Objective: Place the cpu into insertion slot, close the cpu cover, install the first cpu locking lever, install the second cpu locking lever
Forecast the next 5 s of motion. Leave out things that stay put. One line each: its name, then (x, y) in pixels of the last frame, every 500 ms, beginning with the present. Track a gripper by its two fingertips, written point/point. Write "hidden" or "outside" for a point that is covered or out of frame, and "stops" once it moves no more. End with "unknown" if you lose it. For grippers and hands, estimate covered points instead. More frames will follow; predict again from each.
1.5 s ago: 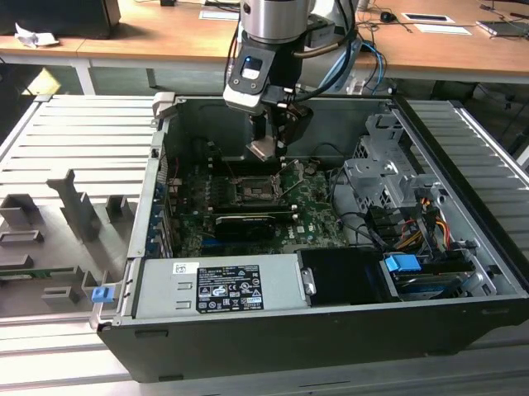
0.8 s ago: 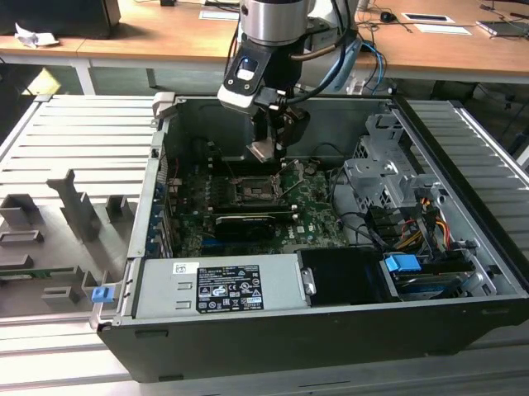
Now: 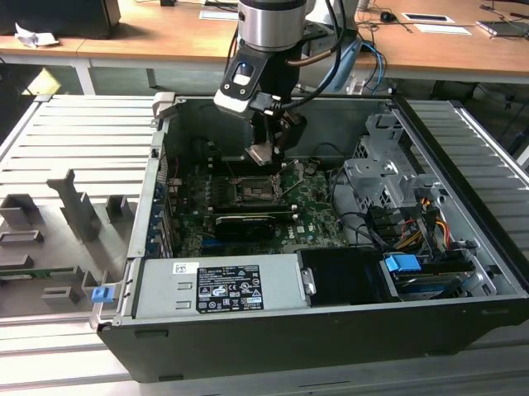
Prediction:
square silver CPU chip: (263, 153) (262, 155) (262, 157) (261, 160) (262, 163) (262, 166) (262, 168) (262, 171) (262, 173) stops
gripper: (275, 164)/(260, 148) (274, 166)/(261, 150) (274, 169)/(262, 152) (273, 172)/(263, 154) (271, 178)/(265, 160) (271, 180)/(265, 162) (270, 182)/(266, 164) (269, 185)/(265, 166) (269, 187)/(266, 169) stops

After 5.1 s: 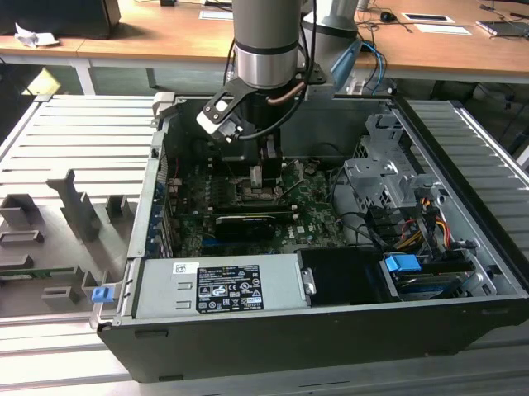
square silver CPU chip: (262, 176) (262, 176) (262, 177) (261, 177) (260, 179) (259, 181) (257, 183) stops
gripper: (268, 189)/(266, 171) (268, 190)/(266, 171) (268, 190)/(266, 172) (268, 191)/(266, 173) (268, 193)/(264, 175) (265, 195)/(261, 178) (263, 196)/(260, 178) stops

